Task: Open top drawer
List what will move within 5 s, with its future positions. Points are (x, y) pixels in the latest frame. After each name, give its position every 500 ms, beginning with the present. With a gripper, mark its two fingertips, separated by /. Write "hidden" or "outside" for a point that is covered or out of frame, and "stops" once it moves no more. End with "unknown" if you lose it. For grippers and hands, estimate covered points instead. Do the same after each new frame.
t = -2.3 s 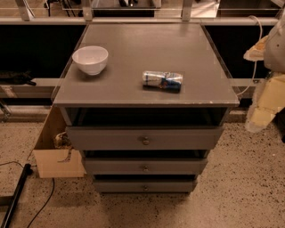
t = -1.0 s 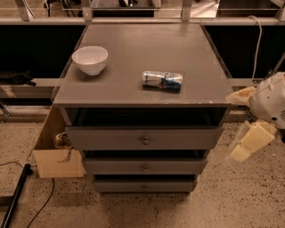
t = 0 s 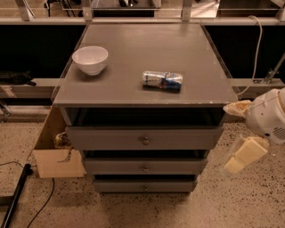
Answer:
robot gripper: (224, 108)/(224, 174) (211, 117)/(209, 178) (201, 127)/(196, 183) (198, 129)/(191, 183) (194, 132)/(187, 184) (184, 131)/(176, 179) (178, 131)/(169, 176) (176, 123)/(166, 165) (175, 120)/(165, 161) (171, 125)/(161, 164) (170, 127)/(160, 165)

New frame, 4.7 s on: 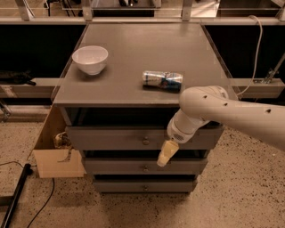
grey top drawer: (145, 130) (145, 130) (145, 131) (145, 131) (145, 132) (145, 134) (145, 134) (145, 134) (145, 135) (145, 137) (145, 138)
robot gripper: (170, 126)/(160, 165) (169, 128)/(160, 163) (168, 134)/(163, 154) (167, 139)/(165, 146) (167, 139)/(165, 145) (167, 139)/(165, 144) (167, 138)/(165, 143) (167, 135)/(162, 149) (168, 136)/(163, 152) (168, 140)/(165, 150) (168, 143)/(165, 154)

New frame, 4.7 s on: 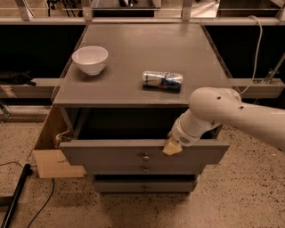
grey top drawer: (145, 138) (145, 139) (145, 140) (145, 140) (145, 141) (145, 141) (145, 141) (145, 144) (145, 146) stops
robot gripper: (168, 141)/(165, 152) (168, 144)/(165, 155) (170, 142)/(165, 160) (172, 139)/(164, 168) (174, 136)/(164, 175) (175, 139)/(167, 173) (175, 143)/(170, 171) (176, 153)/(173, 168) (175, 157)/(173, 172) (175, 160)/(173, 175) (175, 160)/(173, 175)

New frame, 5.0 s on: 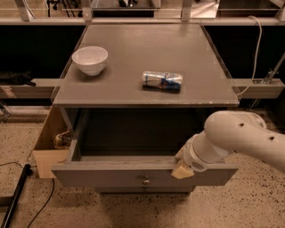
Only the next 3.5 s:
grey top drawer: (145, 148) (145, 148) (145, 148) (145, 148) (145, 153) (145, 158) (145, 160) (145, 161)
robot gripper: (175, 160)/(173, 175) (177, 156)/(172, 181) (178, 152)/(172, 187) (181, 153)/(173, 191) (183, 166)/(179, 193) (184, 178)/(181, 198) (184, 182)/(182, 202) (184, 183)/(182, 204)

